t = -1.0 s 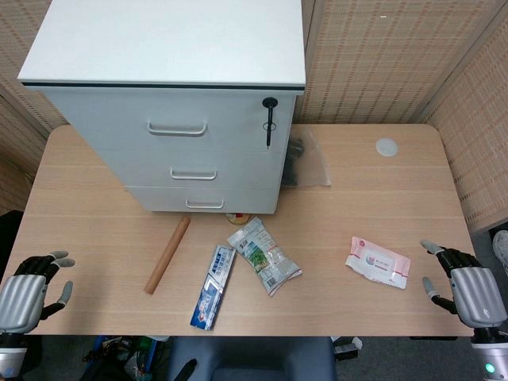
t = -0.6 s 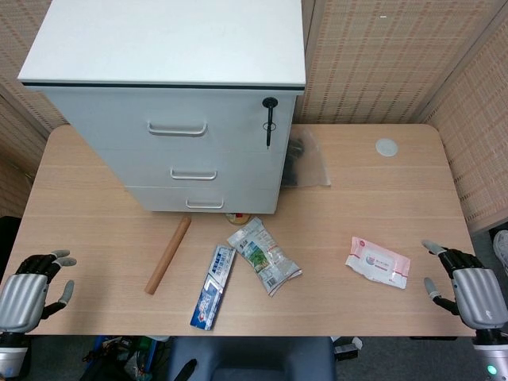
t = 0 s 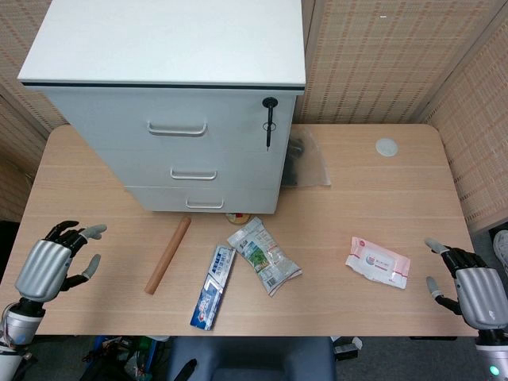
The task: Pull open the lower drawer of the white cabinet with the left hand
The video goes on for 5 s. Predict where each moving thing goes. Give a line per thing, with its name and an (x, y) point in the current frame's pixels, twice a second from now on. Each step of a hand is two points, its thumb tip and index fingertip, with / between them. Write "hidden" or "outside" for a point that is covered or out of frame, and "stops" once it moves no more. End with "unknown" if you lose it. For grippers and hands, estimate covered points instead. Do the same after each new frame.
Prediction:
white middle drawer: (192, 170) (192, 170) (192, 170) (192, 170) (192, 170) (192, 173) (191, 177) (190, 180) (190, 182) (189, 185) (189, 187)
left robot hand: (98, 256)/(106, 227) (134, 225)/(152, 194) (161, 205)/(183, 176) (174, 199)/(196, 174) (179, 197)/(201, 174) (177, 199)/(198, 178) (173, 206)/(196, 186) (169, 211)/(192, 192) (165, 217)/(189, 198) (162, 224)/(187, 204) (161, 228)/(186, 208)

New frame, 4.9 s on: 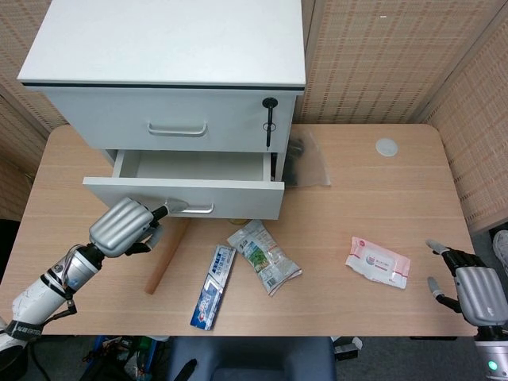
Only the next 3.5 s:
white middle drawer: (189, 187) (188, 190) (187, 193) (187, 196) (186, 198) stops
left robot hand: (161, 227)/(187, 206) (158, 233)/(185, 213) (155, 240)/(182, 220) (152, 246)/(179, 225) (150, 252)/(178, 231) (148, 252)/(175, 230) (127, 248)/(153, 226) (91, 263)/(111, 248)

